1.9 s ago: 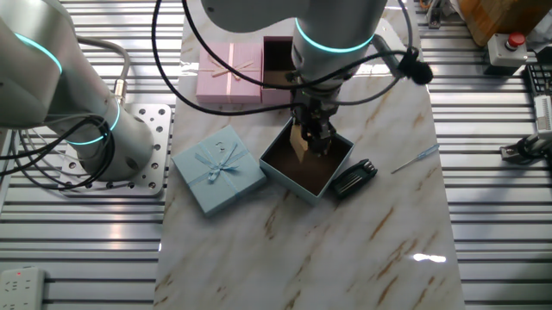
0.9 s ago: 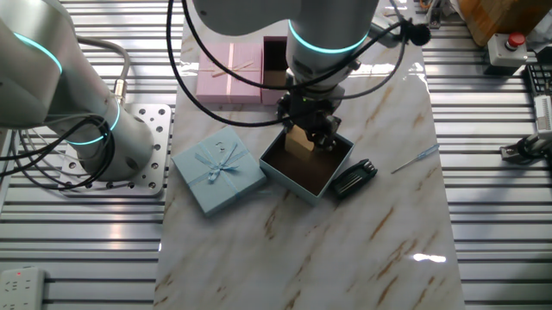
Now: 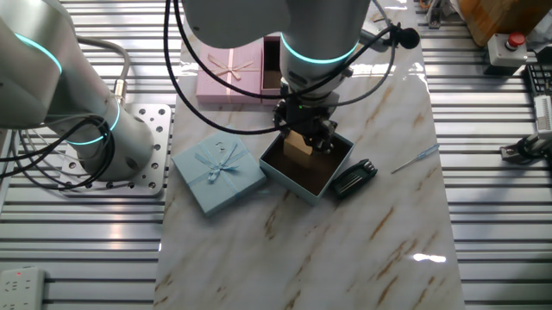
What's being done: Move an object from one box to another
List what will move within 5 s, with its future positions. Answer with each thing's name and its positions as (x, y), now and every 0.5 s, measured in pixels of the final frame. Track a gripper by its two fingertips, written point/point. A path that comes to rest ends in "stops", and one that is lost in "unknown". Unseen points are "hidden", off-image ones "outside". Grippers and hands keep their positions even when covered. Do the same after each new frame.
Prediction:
wooden block: (302, 146) (302, 149) (306, 147) (312, 145) (314, 146) (320, 146) stops
gripper: (289, 139)/(313, 152) (290, 141)/(313, 155) (295, 139)/(318, 152) (301, 138)/(324, 151) (303, 137)/(326, 151) (309, 137)/(332, 151) stops

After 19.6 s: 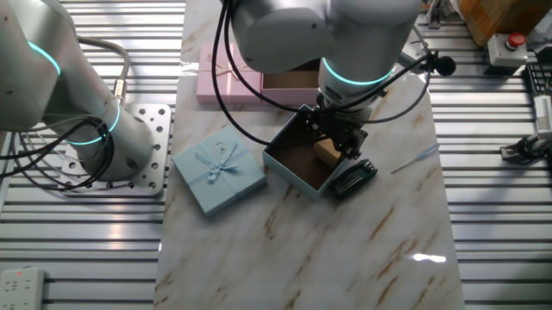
gripper: (321, 140)/(342, 156) (322, 140)/(343, 155) (322, 140)/(343, 156) (322, 140)/(343, 156) (322, 140)/(343, 156) (322, 140)/(343, 156) (322, 140)/(343, 156) (322, 134)/(344, 151) (337, 115)/(355, 136) (362, 99)/(369, 116) (372, 91)/(376, 108)

